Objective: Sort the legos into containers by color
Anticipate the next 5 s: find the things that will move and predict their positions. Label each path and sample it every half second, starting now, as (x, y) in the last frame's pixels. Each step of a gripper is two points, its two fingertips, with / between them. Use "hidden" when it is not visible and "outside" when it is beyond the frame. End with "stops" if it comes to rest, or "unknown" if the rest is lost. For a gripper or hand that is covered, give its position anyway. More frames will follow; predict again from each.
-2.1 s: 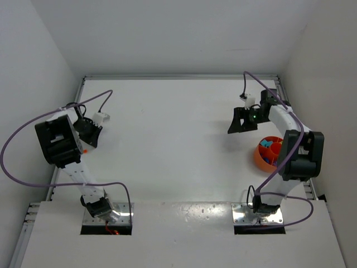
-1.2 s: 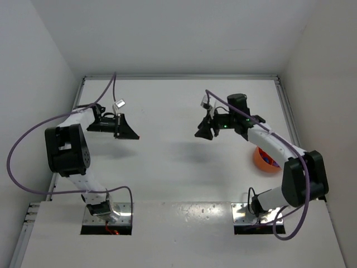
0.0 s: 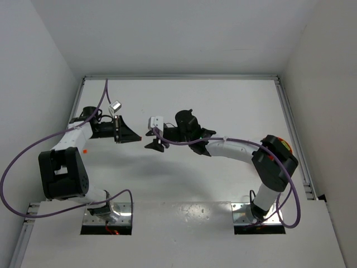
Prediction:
small orange lego: (141, 138) (141, 140) (142, 141) (142, 143) (148, 144) (165, 145) hidden hidden hidden hidden hidden
robot's left gripper: (140, 138)/(141, 138) (141, 140)/(141, 140) (142, 141)/(142, 141) (142, 142)/(142, 142) (141, 144)/(144, 141) (137, 136)/(145, 135) (124, 120)/(140, 123) (124, 113)/(141, 119) (124, 115)/(140, 120) (118, 116)/(134, 120) (96, 126)/(108, 127)
robot's right gripper: (145, 145)/(146, 136) (143, 146)/(143, 137) (142, 146)/(143, 139) (142, 143)/(143, 141) (143, 144)/(143, 142) (179, 139)/(179, 137) (243, 134)/(244, 133) (281, 140)/(283, 140) (277, 148)/(279, 147) (275, 148)/(282, 145) (263, 144)/(270, 141)

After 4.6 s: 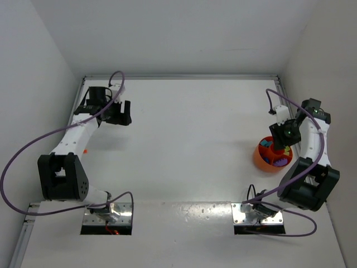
robot's left gripper: (115, 118)/(130, 121) (89, 130)/(101, 131) (81, 147)/(94, 145) (81, 153)/(91, 150) (84, 154)/(91, 152) (82, 154)/(91, 152) (81, 151)/(89, 149) stops
robot's right gripper: (275, 148)/(282, 145) (260, 142)/(266, 139) (249, 141)/(255, 138) (243, 140)/(249, 137) (241, 140)/(247, 137) stops

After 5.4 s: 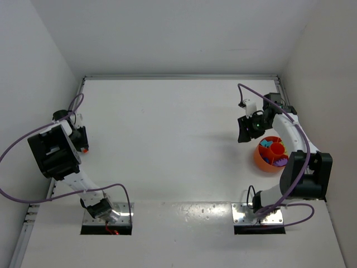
small orange lego: (85, 151) (85, 151) (85, 151) (85, 151) (91, 145) (111, 130) (126, 123) (131, 125) (134, 128) hidden hidden
robot's left gripper: (81, 151)/(88, 149) (82, 151)/(87, 149) (82, 151)/(88, 150) (84, 151)/(86, 150) (92, 149)/(94, 149) (111, 125)/(112, 125) (126, 122)/(127, 120) (130, 124)/(131, 122) (135, 127)/(135, 125) (137, 127)/(138, 125) (138, 127)/(138, 125)
robot's right gripper: (239, 141)/(245, 138) (239, 141)/(245, 138) (238, 142)/(244, 138) (237, 142)/(244, 139) (230, 143)/(236, 140) (191, 127)/(196, 123) (157, 129)/(161, 126) (143, 126)/(146, 126) (136, 125)/(141, 124) stops

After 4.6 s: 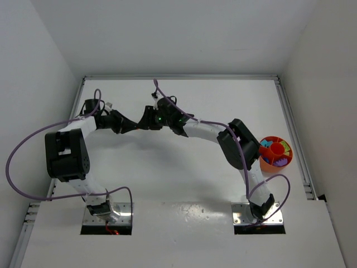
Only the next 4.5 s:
robot's left gripper: (137, 126)/(138, 124) (138, 126)/(139, 124) (138, 127)/(139, 124) (130, 126)/(139, 115) (122, 102)/(137, 101) (129, 107)/(145, 112) (130, 109)/(145, 113) (130, 109)/(145, 113) (130, 110)/(145, 113) (125, 115)/(140, 118)
robot's right gripper: (138, 126)/(143, 126) (139, 126)/(142, 126) (140, 127)/(140, 127) (166, 127)/(166, 127) (254, 122)/(254, 122) (284, 139)/(284, 139) (279, 152)/(279, 152) (279, 148)/(281, 147) (277, 141)/(281, 140) (250, 119)/(262, 116)

